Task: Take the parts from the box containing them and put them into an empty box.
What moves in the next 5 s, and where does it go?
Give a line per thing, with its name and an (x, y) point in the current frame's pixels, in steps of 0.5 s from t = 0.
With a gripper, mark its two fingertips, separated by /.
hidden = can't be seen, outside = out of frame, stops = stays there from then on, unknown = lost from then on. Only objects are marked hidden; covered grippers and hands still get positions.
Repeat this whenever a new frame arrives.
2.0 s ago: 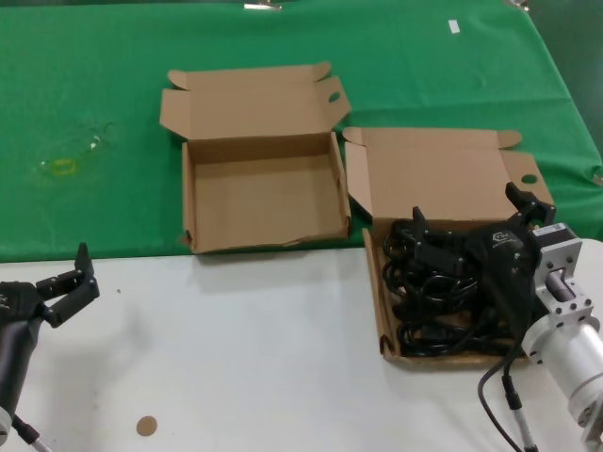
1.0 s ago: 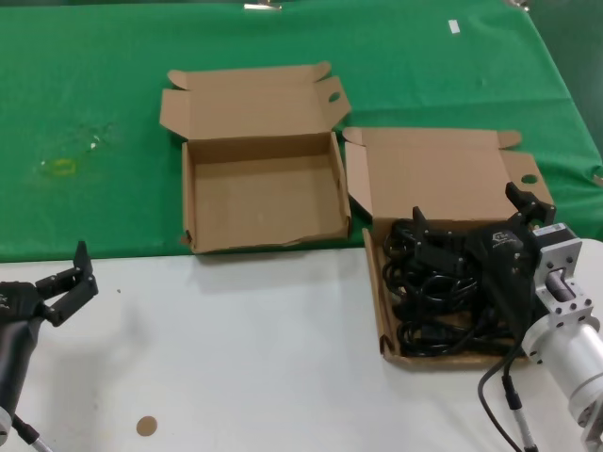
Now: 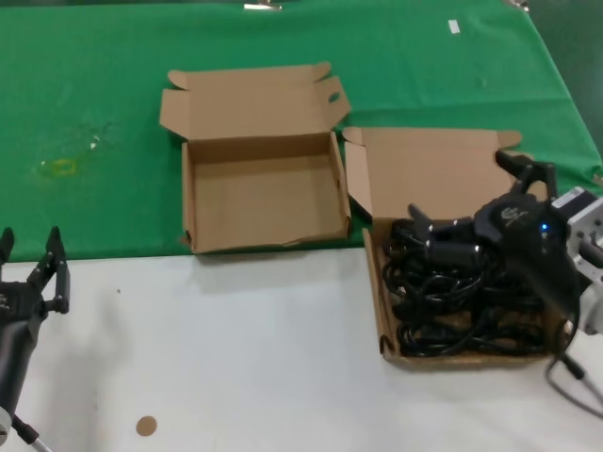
bundled black power cord: (452, 281) (452, 281) (452, 281) (452, 281) (452, 281) (451, 279) (456, 274) (447, 243) (380, 186) (271, 171) (241, 183)
robot's left gripper: (9, 239)/(61, 235) (28, 235)/(44, 233) (33, 234)/(40, 233) stops
robot's right gripper: (417, 211)/(498, 159) (449, 292)/(482, 198) (503, 335)/(493, 237) (491, 329)/(471, 243) (482, 308)/(467, 244) (474, 294)/(465, 259) (478, 286)/(474, 273) (479, 248)/(477, 235) (399, 196)/(396, 184) (298, 179)/(294, 167) (268, 191)/(264, 179)

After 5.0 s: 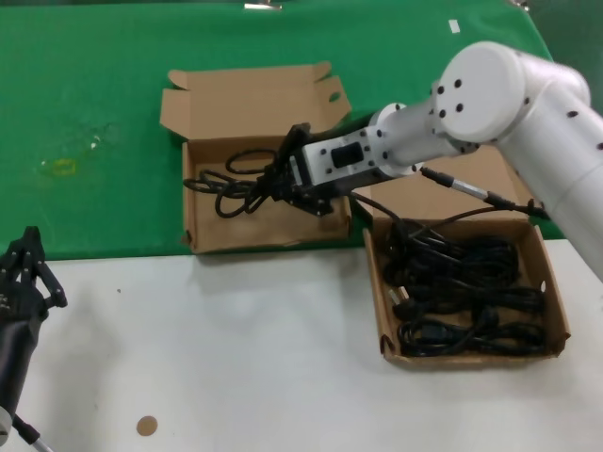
bundled black power cord: (241, 183) (241, 180) (238, 199) (236, 207) stops
robot's left gripper: (33, 234)/(40, 233) (33, 234)/(40, 233) (33, 234)/(40, 233) (33, 234)/(40, 233) (28, 235)/(44, 234) (8, 239)/(62, 236) outside/(76, 240) outside/(85, 245) stops
robot's right gripper: (268, 191)/(264, 179) (264, 183)/(260, 171) (271, 194)/(261, 163) (278, 200)/(261, 143) (258, 219)/(252, 134) (247, 220)/(271, 131) (271, 210)/(324, 134) (328, 205)/(403, 151) (407, 211)/(495, 184) (420, 213)/(509, 190) (420, 213)/(509, 190)

